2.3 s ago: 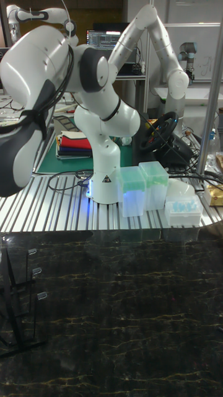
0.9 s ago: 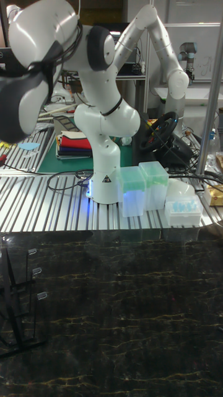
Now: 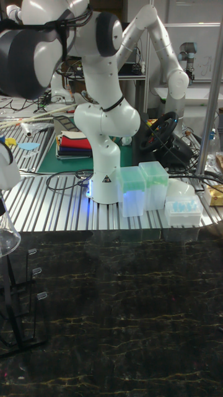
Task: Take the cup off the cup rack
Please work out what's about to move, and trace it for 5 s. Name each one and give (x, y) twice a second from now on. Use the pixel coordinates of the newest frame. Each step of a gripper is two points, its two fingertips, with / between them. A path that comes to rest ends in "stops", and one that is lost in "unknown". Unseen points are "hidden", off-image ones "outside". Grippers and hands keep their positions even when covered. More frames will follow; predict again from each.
clear plastic cup with handle: (1, 226) (2, 227) (4, 227) (7, 228) (8, 228) (22, 230) (36, 231) (54, 240) (72, 250) (78, 259) (84, 268)
robot gripper: (0, 206)/(2, 214) (0, 208)/(5, 216) (0, 209)/(10, 217) (0, 210)/(15, 218) (0, 211)/(18, 219) (8, 211)/(34, 221) (16, 212)/(50, 223) (35, 223)/(68, 233) (54, 236)/(87, 245) (60, 245)/(93, 253) (67, 254)/(99, 263)

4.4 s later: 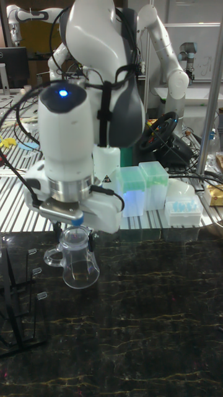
clear plastic cup with handle: (76, 257) (82, 266) (88, 274) (90, 274) (92, 274) (91, 277) (91, 278) stops
robot gripper: (58, 243)/(91, 252) (65, 252)/(97, 261) (72, 260)/(103, 269) (74, 260)/(105, 269) (77, 260)/(106, 269) (77, 264)/(106, 273) (77, 265)/(106, 274) stops

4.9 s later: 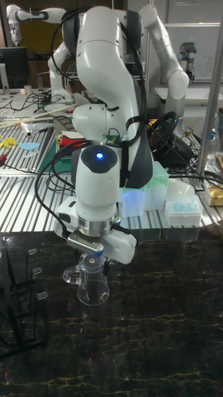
robot gripper: (77, 266)/(105, 276) (76, 266)/(106, 276) (75, 265)/(107, 276) (75, 264)/(108, 275) (75, 260)/(109, 272) (76, 256)/(109, 268) (75, 247)/(105, 258) (75, 239)/(100, 248) (75, 231)/(96, 238) (75, 222)/(91, 227) (75, 214)/(86, 217)

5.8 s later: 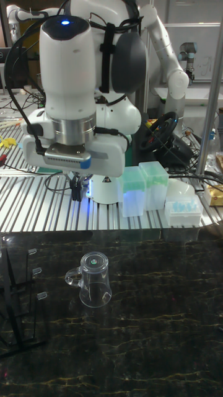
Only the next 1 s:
robot gripper: (75, 200)/(79, 201) (80, 203)/(84, 203) (82, 205)/(86, 205)

